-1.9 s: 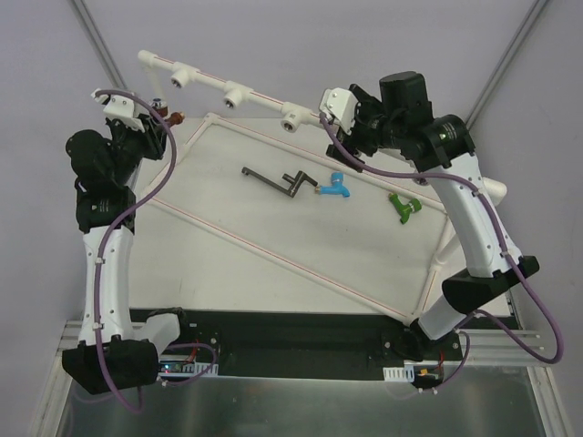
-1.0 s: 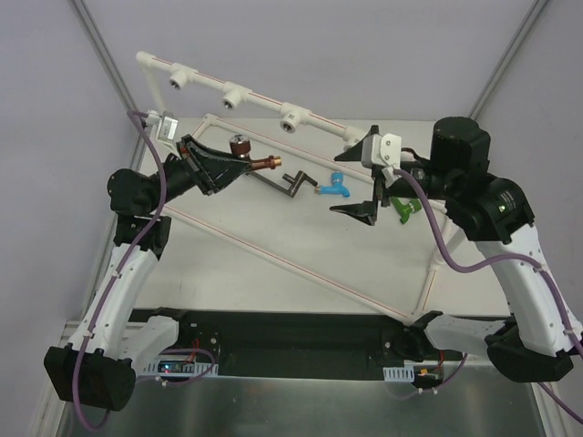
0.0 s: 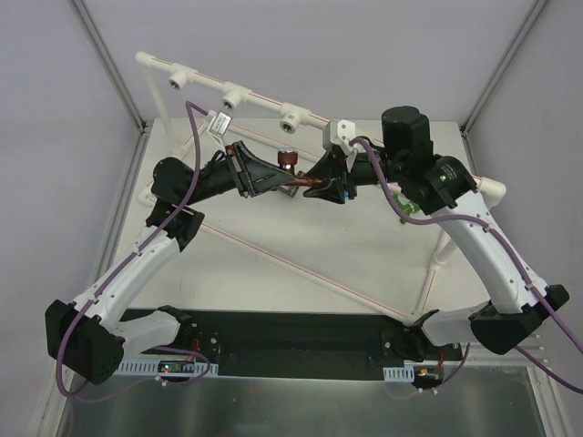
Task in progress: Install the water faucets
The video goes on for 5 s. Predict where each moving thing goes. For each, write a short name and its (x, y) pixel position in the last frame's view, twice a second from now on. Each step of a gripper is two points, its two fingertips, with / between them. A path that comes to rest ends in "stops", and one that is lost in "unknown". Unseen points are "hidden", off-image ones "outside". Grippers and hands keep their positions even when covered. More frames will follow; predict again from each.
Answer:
brown faucet: (293, 176) (292, 178) (292, 179) (293, 179) (293, 180) (293, 182) (294, 183) (295, 185) (289, 186) (273, 187) (278, 188)
robot's left gripper: (291, 172)/(292, 173) (295, 169)/(295, 173) (303, 176)/(303, 180) (305, 178)/(305, 181) (306, 179)/(306, 183) (307, 181)/(307, 184) (308, 184)/(308, 186) (308, 187)/(308, 190) (306, 189)/(307, 192) (282, 183)/(285, 189) (288, 184)/(291, 190)
robot's right gripper: (303, 192)/(304, 178) (302, 193)/(303, 182) (303, 194)/(303, 183) (304, 194)/(304, 183) (304, 195)/(305, 184) (305, 196)/(305, 186) (307, 198)/(307, 187) (308, 200)/(308, 189) (309, 203)/(310, 183) (316, 201)/(324, 162) (304, 209)/(305, 176)

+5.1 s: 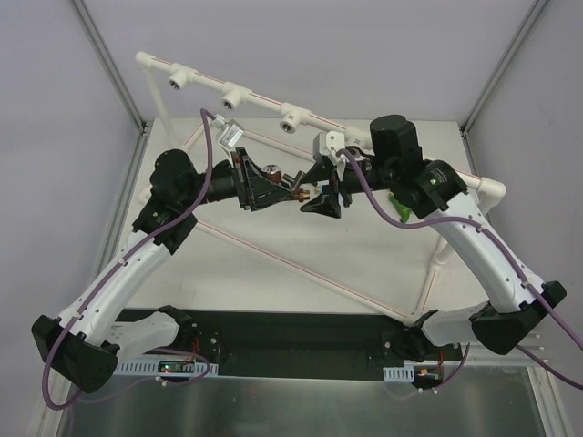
brown faucet: (280, 188) (280, 185) (280, 179) (280, 179) (269, 179) (236, 174) (195, 165) (190, 155) (175, 136) (145, 119) (144, 108)
robot's left gripper: (289, 185)/(292, 190) (290, 183)/(294, 191) (291, 188)/(295, 197) (291, 186)/(295, 194) (293, 189)/(294, 192) (248, 176)/(251, 178) (208, 164)/(212, 164) (204, 156)/(208, 155) (193, 135)/(196, 134) (160, 115)/(162, 112) (156, 99)/(156, 96)
robot's right gripper: (301, 207)/(301, 181) (299, 197)/(299, 190) (299, 192)/(300, 183) (299, 192)/(300, 183) (300, 197)/(300, 188) (318, 201)/(326, 165) (363, 159)/(387, 124) (389, 145)/(417, 113) (384, 142)/(390, 133) (382, 153)/(387, 143) (381, 153)/(386, 143)

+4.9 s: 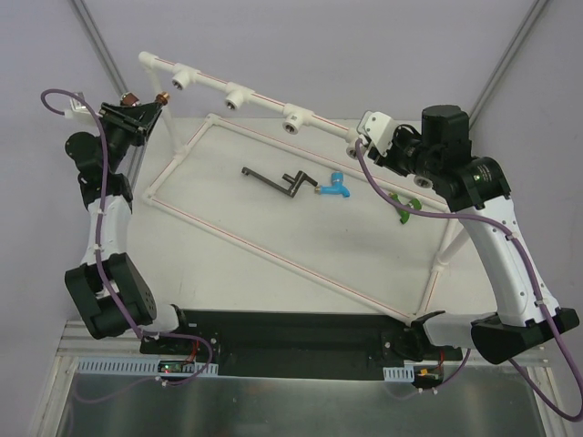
brown faucet: (142, 110) (148, 103) (150, 101) (153, 100) (155, 97) (158, 95) stops
robot's left gripper: (158, 105)/(158, 102) (163, 96)/(163, 92) (166, 95)/(166, 91) (170, 95)/(170, 91) (172, 92)/(172, 88) (176, 88)/(176, 84) (176, 89)/(177, 85) (176, 88)/(177, 84) (176, 89)/(178, 86) (174, 90)/(178, 88) (176, 91)/(182, 91)

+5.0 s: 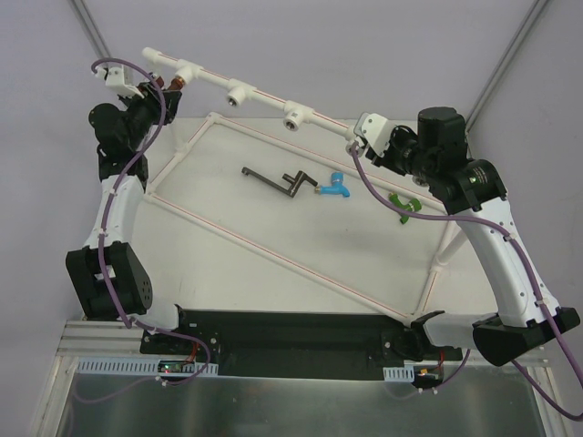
brown faucet: (161, 92) (165, 92) (167, 93) (170, 93) (175, 95) (179, 96) (179, 100) (179, 104) (166, 118) (135, 114) (136, 105)
robot's left gripper: (176, 91)/(182, 91) (177, 91)/(183, 92) (176, 91)/(183, 94) (177, 91)/(184, 95) (175, 92)/(181, 97) (173, 92)/(178, 98) (173, 101)/(185, 113) (175, 107)/(186, 116) (170, 124)/(175, 126) (153, 122)/(157, 122) (158, 113)/(158, 111)

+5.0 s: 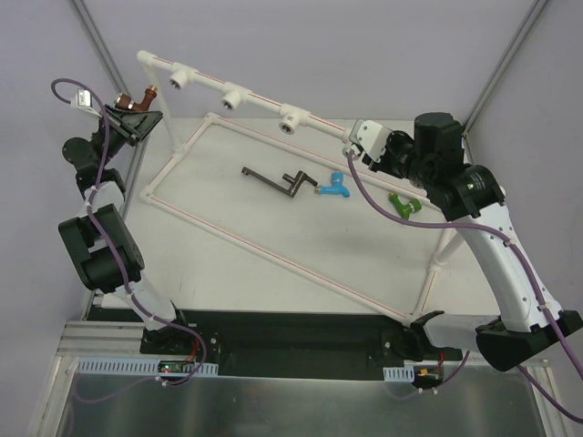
brown faucet: (136, 105) (148, 99) (152, 98) (156, 98) (157, 97) (157, 93) stops
robot's left gripper: (159, 113)/(159, 111) (172, 106)/(171, 105) (174, 107)/(173, 105) (178, 108)/(178, 107) (179, 107)/(178, 105) (178, 102)/(177, 99) stops

